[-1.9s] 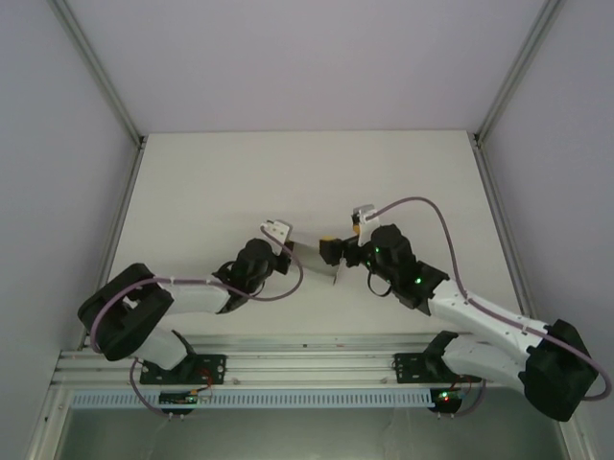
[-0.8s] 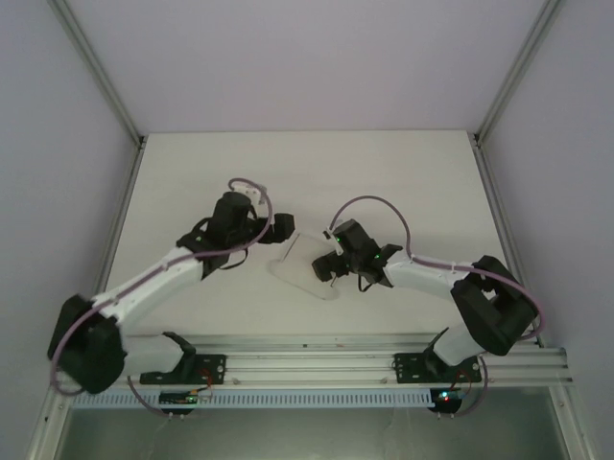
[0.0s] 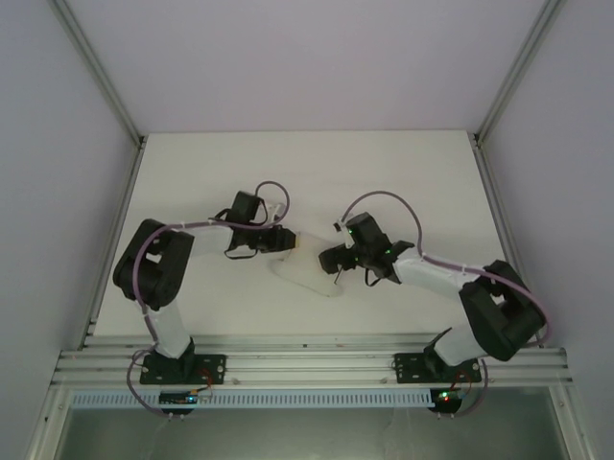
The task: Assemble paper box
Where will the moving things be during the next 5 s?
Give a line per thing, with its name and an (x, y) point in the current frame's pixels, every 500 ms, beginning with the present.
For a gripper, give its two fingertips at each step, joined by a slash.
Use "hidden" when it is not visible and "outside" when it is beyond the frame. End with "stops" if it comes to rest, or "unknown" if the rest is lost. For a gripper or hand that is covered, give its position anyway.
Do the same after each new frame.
white paper box: (309, 264) (304, 255) (303, 251) (303, 242) (313, 233) (319, 226) (322, 233) (313, 240) (305, 247) (299, 251) (299, 251)
robot's left gripper: (295, 242)/(299, 242) (287, 239)/(288, 238) (288, 236)/(289, 235) (282, 235)/(292, 227) (274, 202)/(299, 218) (301, 234)/(314, 270) (303, 223)/(315, 256) (301, 236)/(305, 249) (290, 246)/(292, 259) stops
robot's right gripper: (324, 254)/(352, 242) (340, 227)/(366, 235) (321, 243)/(337, 256) (319, 236)/(324, 243) (325, 226)/(330, 235) (330, 220)/(335, 231) (329, 224)/(332, 237) (334, 213)/(343, 241) (354, 201)/(373, 196) (320, 234)/(331, 225) (324, 229)/(324, 229)

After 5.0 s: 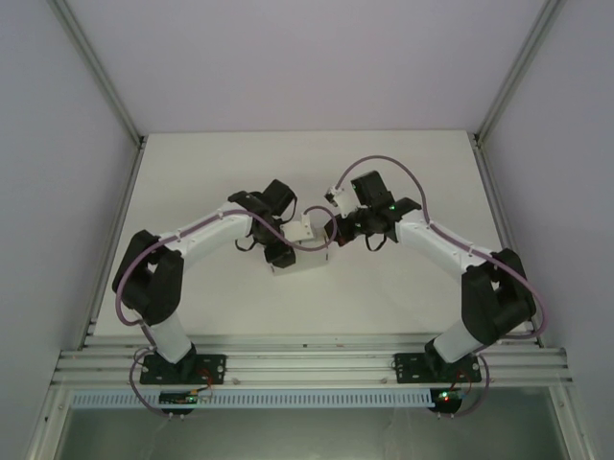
robot's left gripper: (290, 247)/(293, 258) (289, 244)/(293, 256) (289, 233)/(298, 254) (266, 223)/(287, 244) (267, 244)/(272, 248) (270, 243)/(271, 243) (271, 242)/(271, 242) (271, 243)/(271, 243) (272, 247)/(272, 247) (277, 242)/(277, 243) (258, 244)/(284, 252)
robot's right gripper: (324, 229)/(324, 229) (322, 227)/(322, 227) (326, 231)/(326, 231) (325, 233)/(325, 233) (325, 234)/(326, 234) (326, 238)/(326, 238) (325, 243)/(325, 242) (325, 243)/(325, 243) (322, 246)/(327, 244) (322, 236)/(349, 233) (325, 237)/(342, 238)

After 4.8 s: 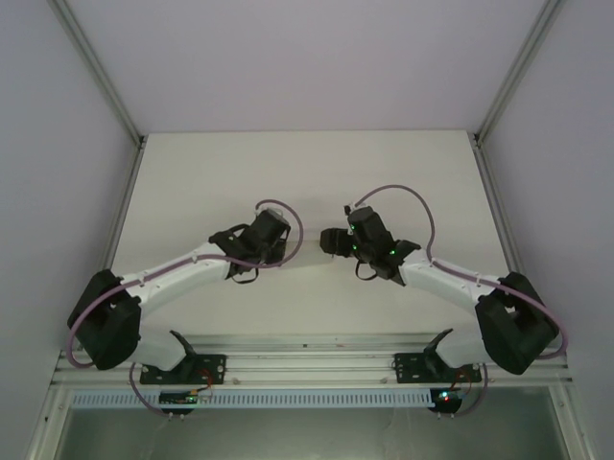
white paper box: (306, 250) (308, 255) (307, 258) (310, 258) (316, 256) (315, 258) (313, 264) (312, 260) (314, 242) (319, 220) (319, 224)
robot's left gripper: (268, 242)/(281, 245) (264, 255)/(295, 270) (260, 253)/(288, 258) (286, 261)/(295, 263) (298, 260)/(298, 261) (280, 250)/(306, 262) (248, 226)/(279, 230) (226, 236)/(258, 237) (220, 233)/(253, 233) (211, 227)/(245, 225) (209, 227)/(243, 224)
robot's right gripper: (323, 235)/(343, 235) (324, 238)/(340, 239) (323, 239)/(338, 240) (325, 238)/(338, 240) (334, 235)/(346, 238) (331, 236)/(346, 239) (318, 231)/(333, 206) (321, 270)/(303, 242) (316, 248)/(311, 236) (319, 216)/(320, 202) (319, 241)/(326, 206)

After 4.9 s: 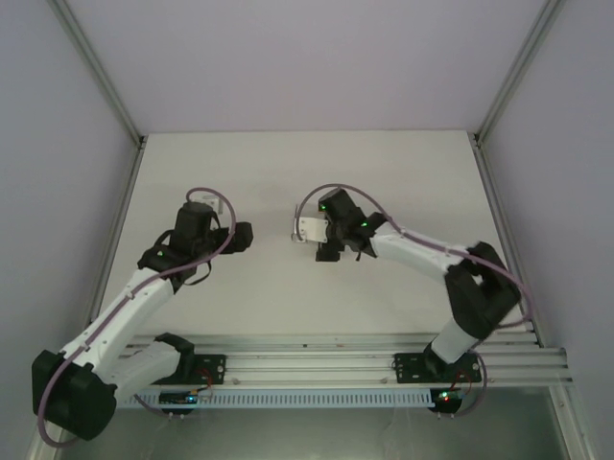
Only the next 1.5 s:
robot's left gripper: (211, 227)/(245, 225) (172, 221)/(207, 214) (160, 232)/(193, 224) (165, 222)/(198, 216)
robot's right gripper: (317, 245)/(319, 211) (395, 206)/(429, 204) (408, 227)/(441, 229) (408, 216)/(441, 219)

